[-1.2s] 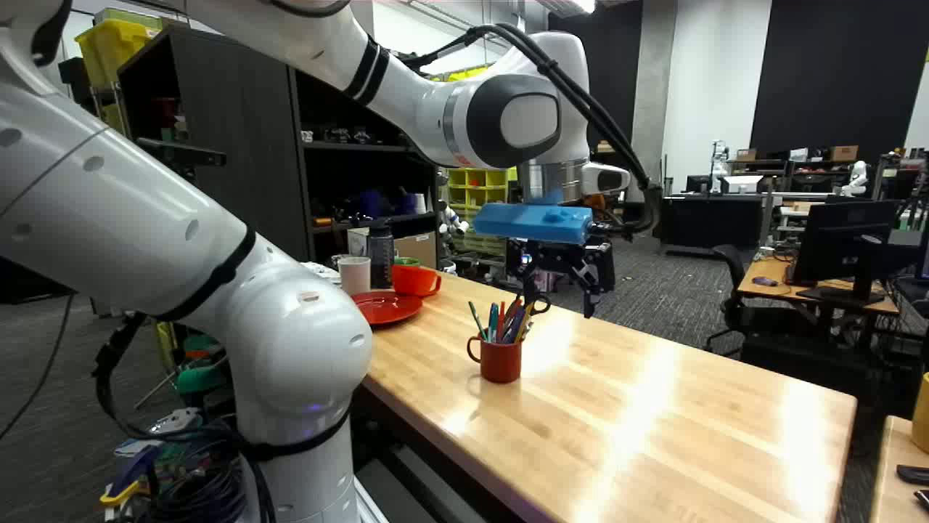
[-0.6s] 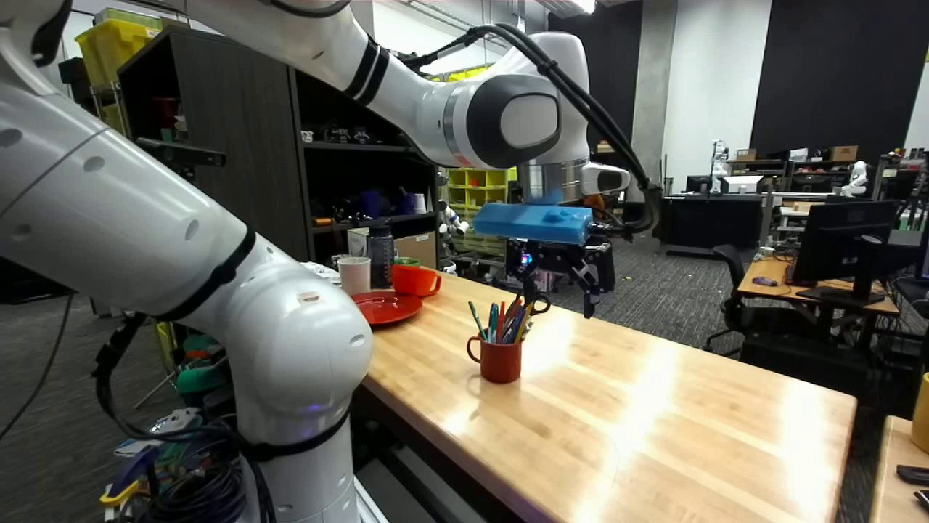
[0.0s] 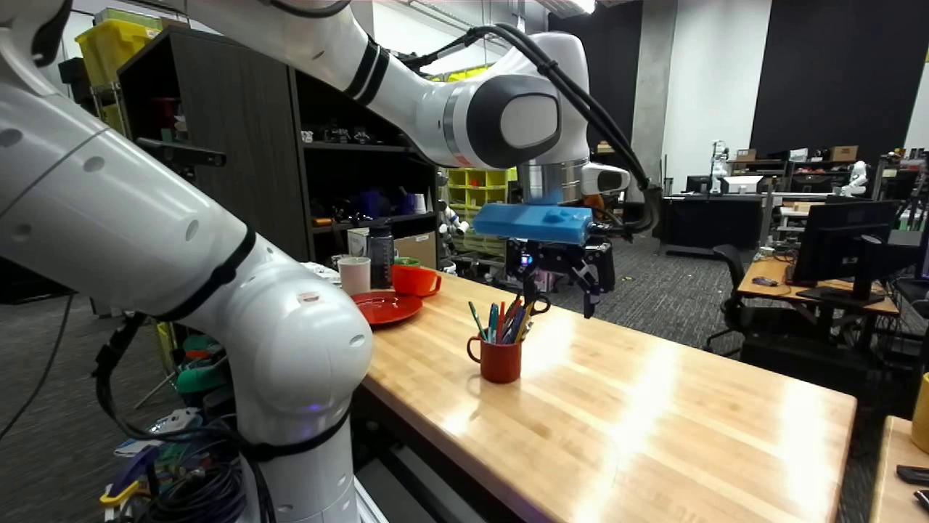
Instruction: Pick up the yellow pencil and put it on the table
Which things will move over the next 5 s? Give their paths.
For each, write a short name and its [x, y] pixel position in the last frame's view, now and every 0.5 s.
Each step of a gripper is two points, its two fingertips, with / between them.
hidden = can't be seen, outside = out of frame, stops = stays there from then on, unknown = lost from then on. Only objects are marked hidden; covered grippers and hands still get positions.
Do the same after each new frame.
gripper: [587, 318]/[532, 306] [587, 318]/[532, 306] [587, 318]/[532, 306] [587, 318]/[532, 306] [586, 311]/[532, 301] [567, 289]/[518, 284] [546, 288]/[502, 283] [546, 301]/[503, 295] [552, 303]/[509, 297] [555, 310]/[518, 304] [540, 317]/[530, 315]

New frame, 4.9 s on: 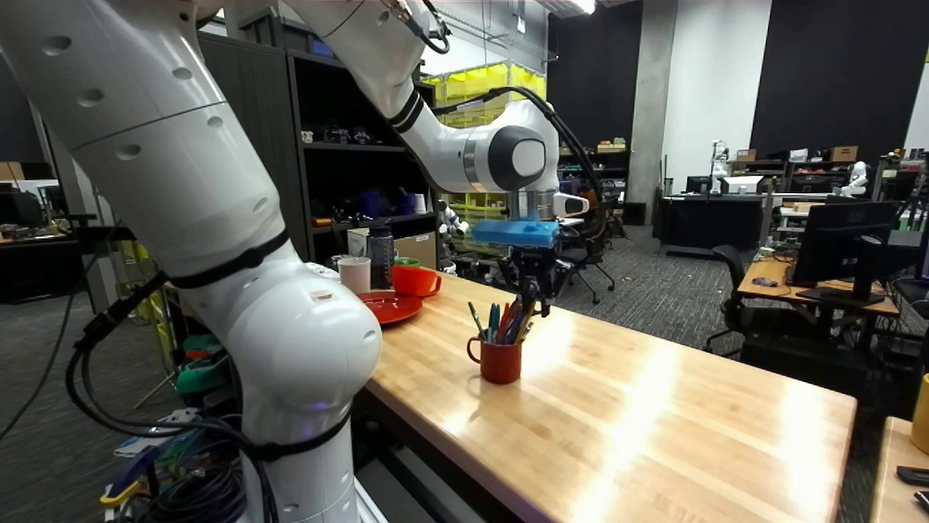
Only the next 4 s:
yellow pencil: [520, 336] [527, 347] [531, 336] [547, 314] [566, 320] [585, 327] [596, 352] [599, 393] [620, 397]
red mug with pens and scissors: [498, 359] [512, 370] [514, 372] stops
gripper: [545, 317]/[527, 313] [535, 316]/[530, 315] [536, 301]/[532, 300] [557, 265]/[552, 265] [590, 270]/[585, 270] [596, 284]/[591, 284] [602, 289]/[597, 289] [606, 283]/[580, 285] [599, 267]/[552, 270]

